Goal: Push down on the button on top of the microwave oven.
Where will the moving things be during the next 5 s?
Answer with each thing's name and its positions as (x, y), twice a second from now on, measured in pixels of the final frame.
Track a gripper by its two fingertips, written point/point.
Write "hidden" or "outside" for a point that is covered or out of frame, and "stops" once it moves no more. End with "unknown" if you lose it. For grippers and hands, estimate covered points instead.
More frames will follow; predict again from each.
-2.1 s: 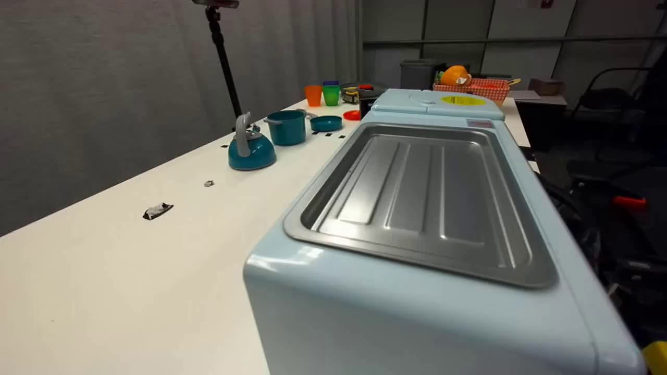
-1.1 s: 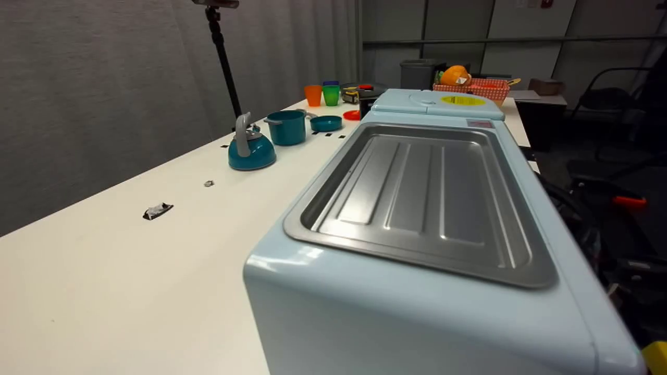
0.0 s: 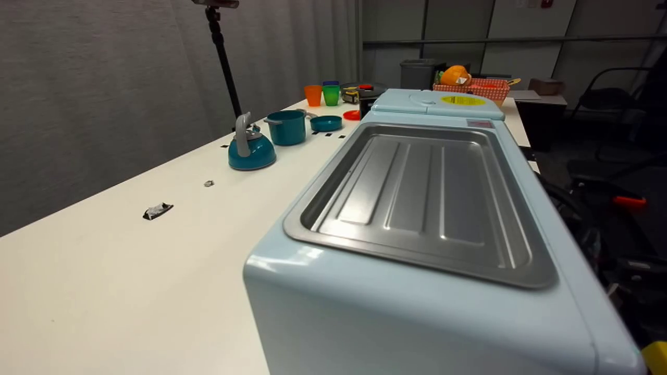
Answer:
gripper: outside outside (493, 22)/(488, 31) (463, 40)/(451, 49) (464, 41)/(452, 51) (457, 63)/(440, 81) (448, 71)/(425, 89) (440, 66)/(415, 82) (424, 77)/(413, 83) (418, 82)/(417, 83) (421, 89)/(421, 89)

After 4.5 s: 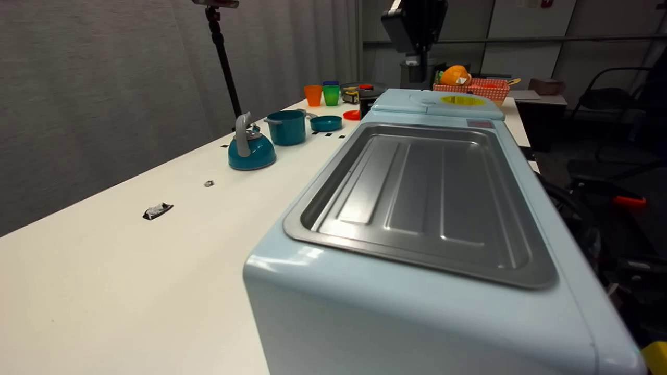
gripper: (418, 83)/(417, 83) (422, 89)/(421, 89) (429, 96)/(429, 96) (429, 101)/(428, 101) (428, 104)/(428, 104) (428, 104)/(428, 104) (428, 104)/(427, 104) (426, 102)/(426, 102) (413, 76)/(412, 77) (419, 46)/(419, 47) (445, 33)/(445, 33)

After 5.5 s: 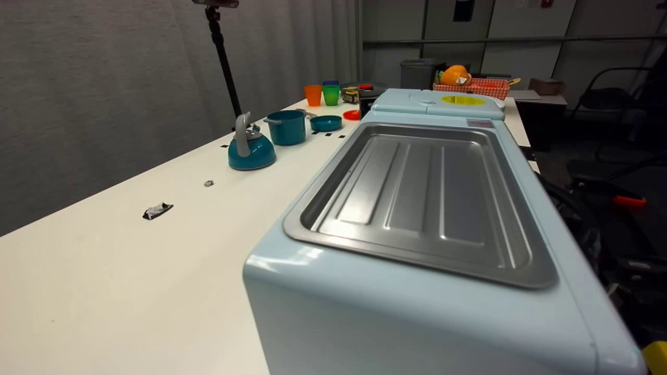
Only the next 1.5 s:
gripper: (463, 23)/(462, 23) (460, 0)/outside outside outside

